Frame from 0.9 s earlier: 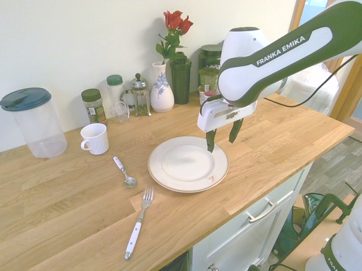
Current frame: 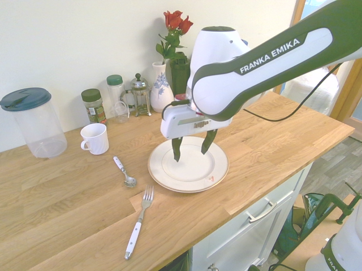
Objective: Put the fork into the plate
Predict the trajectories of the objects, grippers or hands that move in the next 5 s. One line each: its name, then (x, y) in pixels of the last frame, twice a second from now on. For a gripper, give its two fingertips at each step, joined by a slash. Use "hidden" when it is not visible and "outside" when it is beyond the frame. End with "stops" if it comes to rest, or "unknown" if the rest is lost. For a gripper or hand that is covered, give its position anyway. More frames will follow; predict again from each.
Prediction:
fork with white handle: (140, 221) (140, 221) (140, 221) (140, 221) (139, 221) (139, 221) (135, 221) (130, 212) (130, 185) (167, 158) (190, 159)
robot gripper with black fingers: (177, 162)/(203, 154) (159, 187)/(188, 178) (140, 213)/(174, 202) (123, 237)/(160, 224) (125, 237)/(153, 228) (126, 238)/(146, 231) (128, 239)/(140, 235) (130, 231)/(137, 228) (129, 203)/(137, 201) (164, 171)/(171, 170) (188, 173)/(194, 171)

